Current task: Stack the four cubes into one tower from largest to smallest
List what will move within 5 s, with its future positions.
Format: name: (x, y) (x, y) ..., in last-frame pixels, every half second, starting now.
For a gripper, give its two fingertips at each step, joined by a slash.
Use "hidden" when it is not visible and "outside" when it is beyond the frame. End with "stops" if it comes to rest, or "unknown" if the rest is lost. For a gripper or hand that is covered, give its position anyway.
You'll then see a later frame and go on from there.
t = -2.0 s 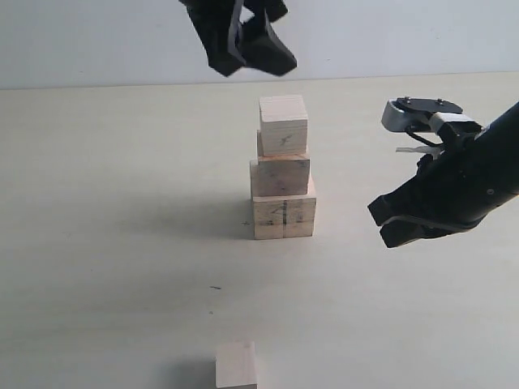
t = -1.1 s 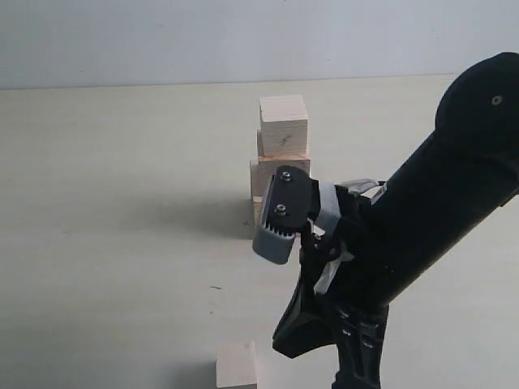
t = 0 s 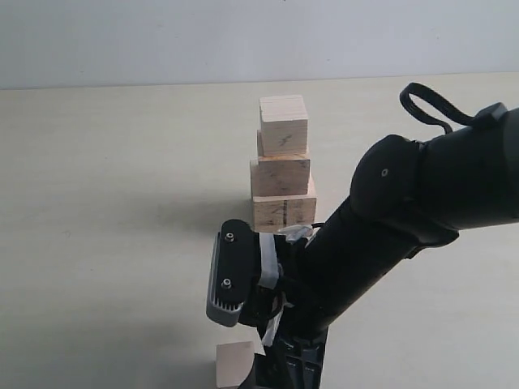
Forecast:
smallest wooden cube: (236, 374) (236, 375) (241, 314) (258, 184) (276, 94) (279, 70) (280, 80) (287, 78) (286, 81) (284, 85) (285, 88)
robot's right gripper: outside/(244, 329) outside/(235, 345) (219, 372)/(227, 324) (267, 158)/(301, 117) (303, 25)/(341, 9) (264, 64)/(284, 40) (251, 64)/(285, 55) (254, 32)/(297, 38) (270, 56)/(313, 60) (262, 73)/(304, 77) (265, 78)/(307, 82)

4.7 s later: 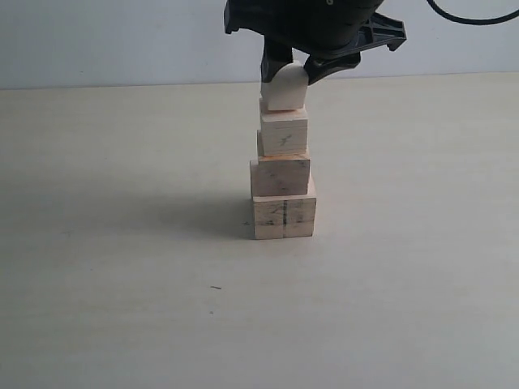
robot's right gripper: (262, 73)/(304, 77) (265, 78)/(307, 82) (264, 78)/(307, 82) (258, 78)/(307, 85) (337, 11)/(365, 9) (342, 115)/(343, 115) (310, 85)/(310, 86) (306, 88)/(306, 88) (305, 92)/(305, 92) (338, 118)/(338, 118) (328, 105)/(329, 105)

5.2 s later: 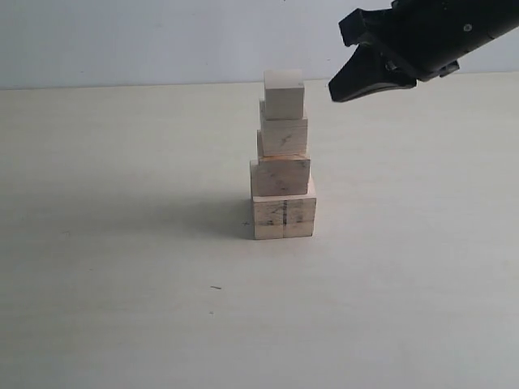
robot's right gripper: (328, 94)/(328, 94) (266, 102)/(267, 102) (269, 107)/(269, 107) (270, 104)/(270, 104) (288, 108)/(288, 108) (288, 106)/(288, 106) outside outside outside outside outside

